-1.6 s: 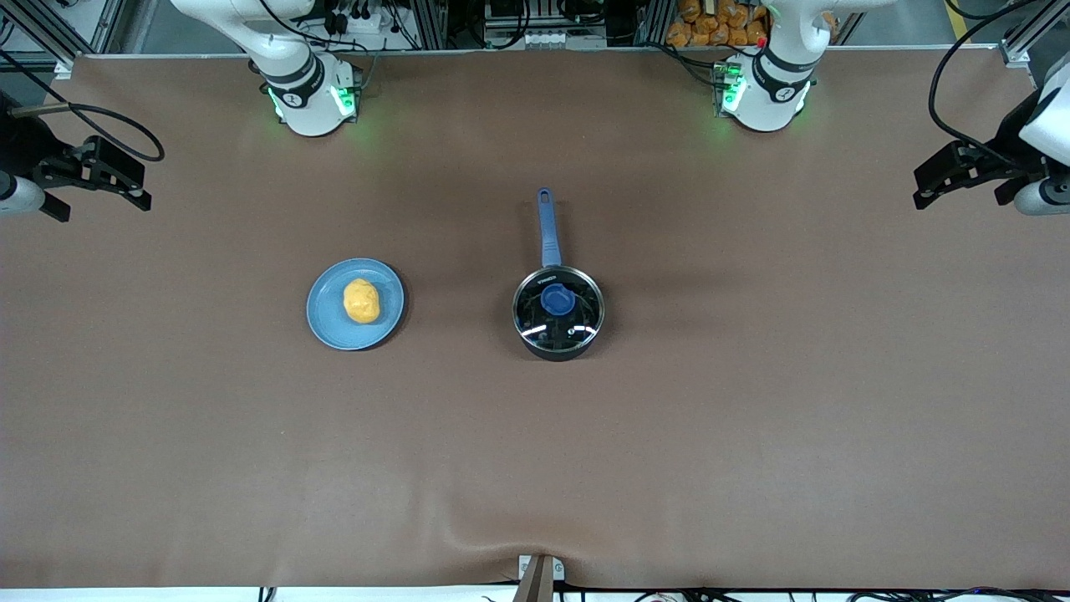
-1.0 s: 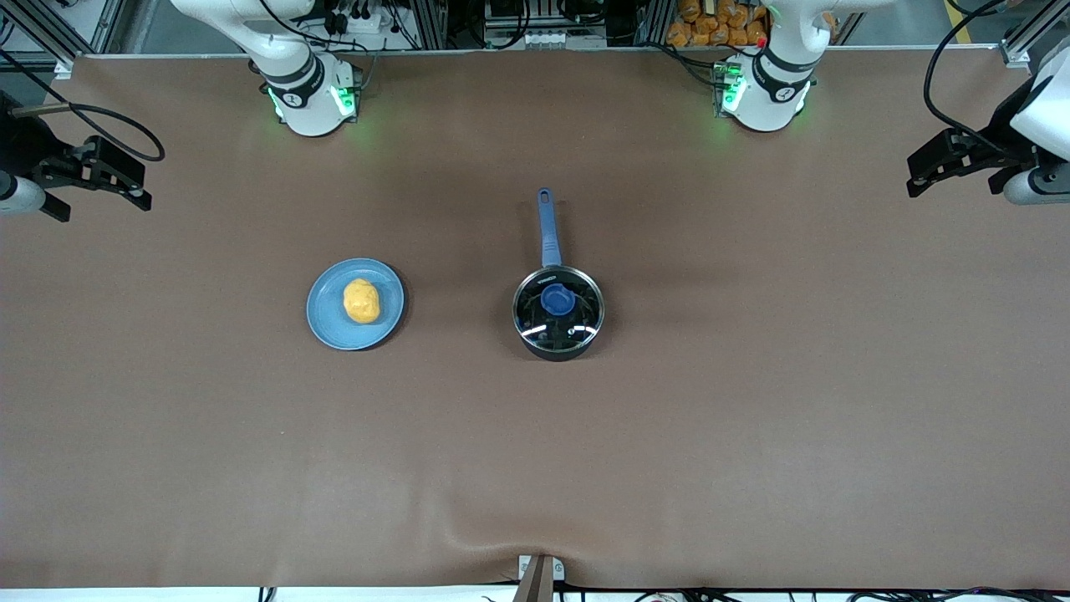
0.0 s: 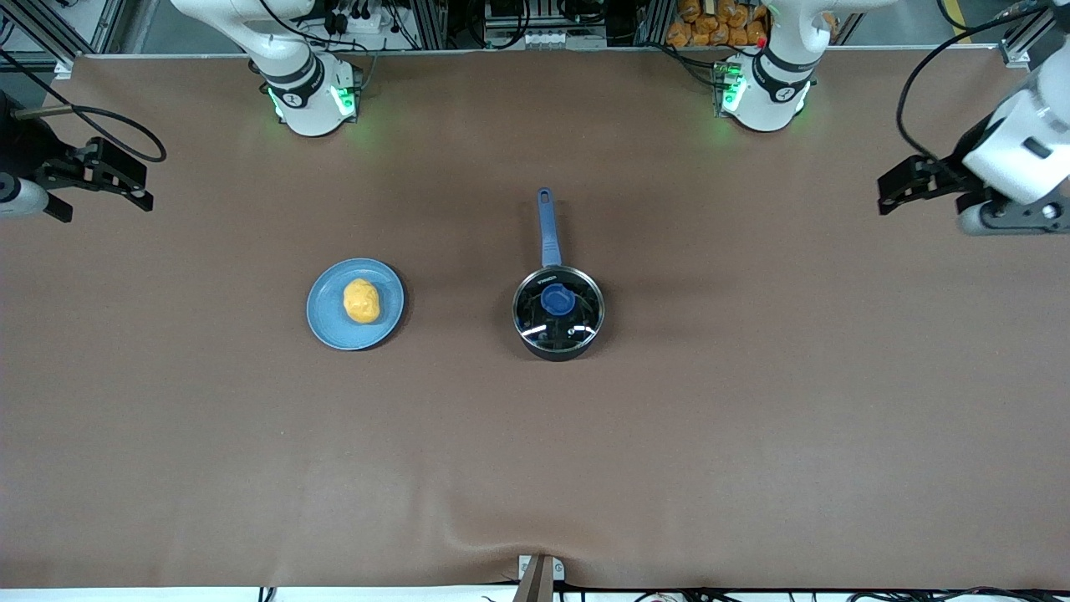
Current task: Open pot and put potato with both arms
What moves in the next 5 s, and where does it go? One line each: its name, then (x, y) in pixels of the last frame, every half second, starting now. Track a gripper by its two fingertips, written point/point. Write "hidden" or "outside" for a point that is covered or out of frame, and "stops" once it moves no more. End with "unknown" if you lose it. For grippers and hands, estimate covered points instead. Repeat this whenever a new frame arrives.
glass lid with blue knob: (558, 309) (558, 309) (558, 309) (558, 309) (558, 309) (558, 309) (558, 309) (558, 309) (554, 309) (553, 310) (591, 323)
robot's left gripper: (882, 210)/(953, 209) (757, 243)/(822, 242) (616, 273)/(670, 259) (560, 310)/(599, 279) (543, 316)/(577, 284) (540, 319)/(572, 286) (538, 319)/(570, 287) (542, 320)/(569, 290) (546, 317)/(565, 295) (539, 314)/(558, 292) (580, 327)/(603, 304)
robot's right gripper: (74, 215)/(149, 205) (76, 215)/(150, 205) (77, 215)/(151, 205) (78, 215)/(151, 205) (80, 215)/(153, 204) (80, 215)/(153, 204) (81, 215)/(154, 204) (81, 215)/(154, 204) (81, 215)/(154, 204) (81, 215)/(154, 204) (93, 227)/(164, 216)

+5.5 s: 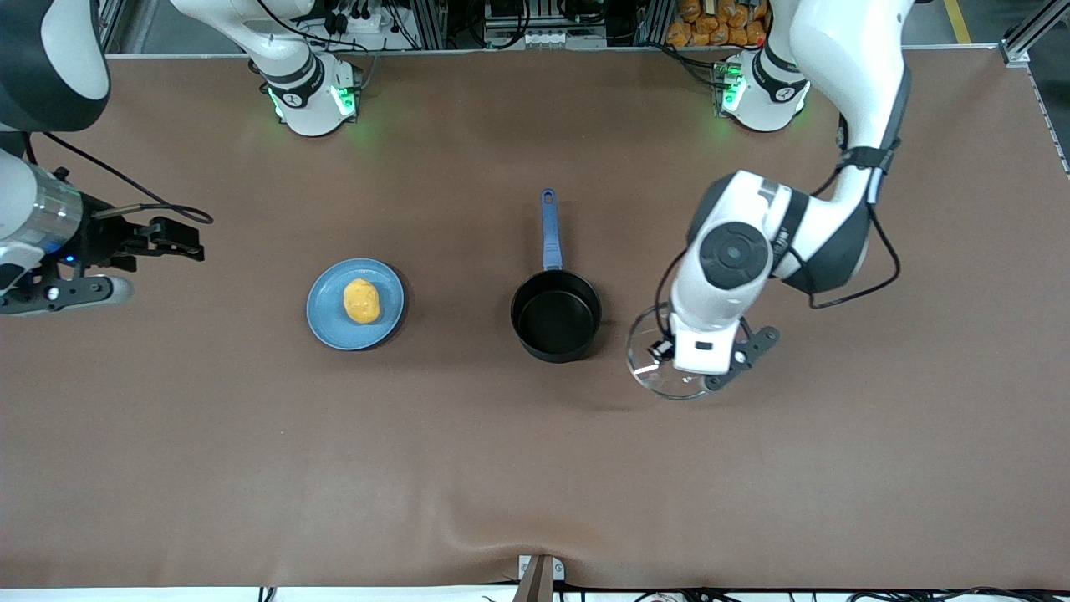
glass lid with blue knob: (674, 353) (732, 364) (774, 369) stops
yellow potato: (361, 301) (361, 301) (361, 301) (361, 301) (364, 301) (361, 298) (433, 302) (514, 306) (550, 313) (555, 320) (557, 324)
robot's left gripper: (664, 355)/(690, 334) (729, 369)/(755, 351) (774, 374)/(800, 361) (776, 370)/(808, 357) (799, 373)/(842, 355) (817, 353)/(867, 332) (834, 329)/(891, 311) (856, 304)/(918, 286) (883, 262)/(951, 248) (904, 229)/(973, 219) (908, 214)/(979, 205)
robot's right gripper: (137, 265)/(199, 255) (240, 285)/(290, 273) (306, 303)/(350, 292) (333, 317)/(374, 307) (347, 311)/(383, 302) (345, 306)/(376, 301) (420, 305)/(455, 304) (504, 313)/(537, 315) (535, 313)/(566, 314) (539, 322)/(570, 324) (536, 325)/(576, 327)

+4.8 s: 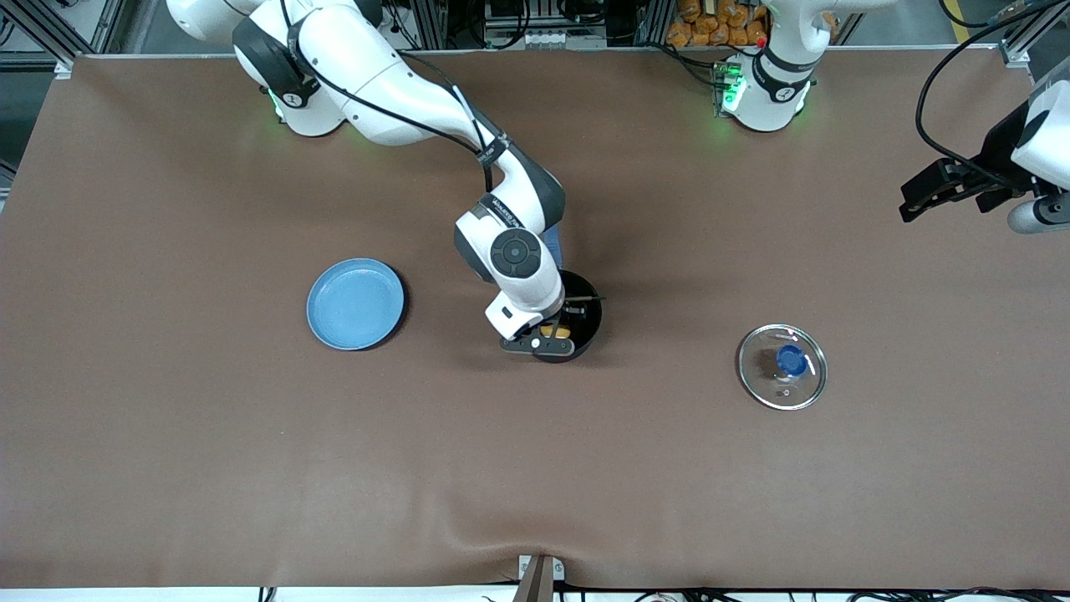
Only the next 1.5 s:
robot's left gripper: (906, 217)/(976, 207) (927, 209)/(997, 199) (916, 203)/(985, 195) (900, 197)/(970, 191)
robot's right gripper: (539, 325)/(570, 327) (531, 319)/(576, 322) (514, 318)/(563, 325) (377, 355)/(429, 364)

